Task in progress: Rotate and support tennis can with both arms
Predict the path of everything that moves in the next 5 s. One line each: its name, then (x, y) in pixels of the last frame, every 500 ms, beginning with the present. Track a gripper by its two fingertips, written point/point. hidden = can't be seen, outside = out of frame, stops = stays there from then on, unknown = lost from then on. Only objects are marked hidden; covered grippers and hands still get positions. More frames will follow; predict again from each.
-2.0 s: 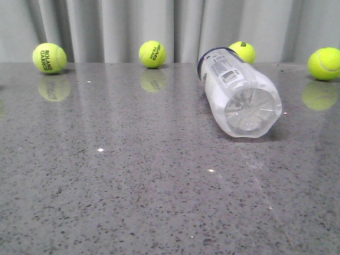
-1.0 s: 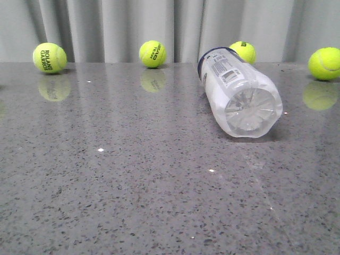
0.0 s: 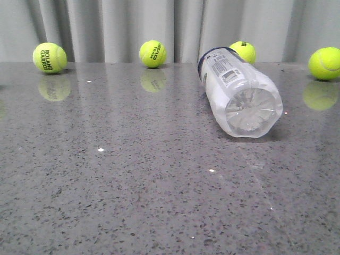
white tennis ball can: (238, 91) (238, 91) (238, 91) (238, 91) (240, 91) (242, 83) (237, 62) (227, 43) (207, 60) (195, 79) (195, 83)
robot's right gripper: outside outside outside (219, 23)/(263, 38) (201, 67)/(241, 80) (202, 81)/(237, 91) (191, 51)/(222, 59) (196, 42)/(204, 35) (179, 68)/(174, 55) (179, 93)/(171, 77) (179, 102)/(172, 85)

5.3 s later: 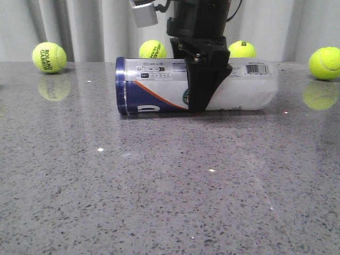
robot's left gripper: outside outside outside outside outside outside outside outside outside outside (66, 59)/(87, 28)
robot's right gripper: (179, 101)/(172, 83) (179, 70)/(174, 53) (184, 18)/(207, 9) outside outside outside outside outside outside stops

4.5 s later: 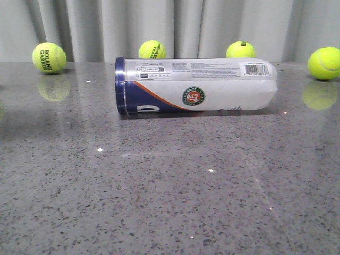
white tennis ball can: (195, 86) (195, 86) (195, 86) (199, 78) (201, 52) (170, 12) (140, 7) (126, 26) (124, 35) (140, 32) (159, 28)
robot's left gripper: outside (66, 59)/(87, 28) (128, 83)/(147, 54) (145, 82)/(155, 65) (158, 53)/(160, 48) outside outside outside outside outside outside

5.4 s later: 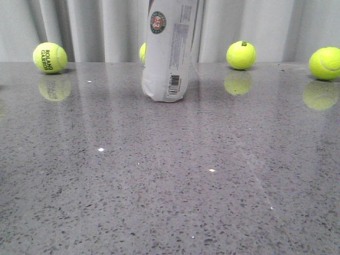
white tennis ball can: (173, 25) (164, 26) stops

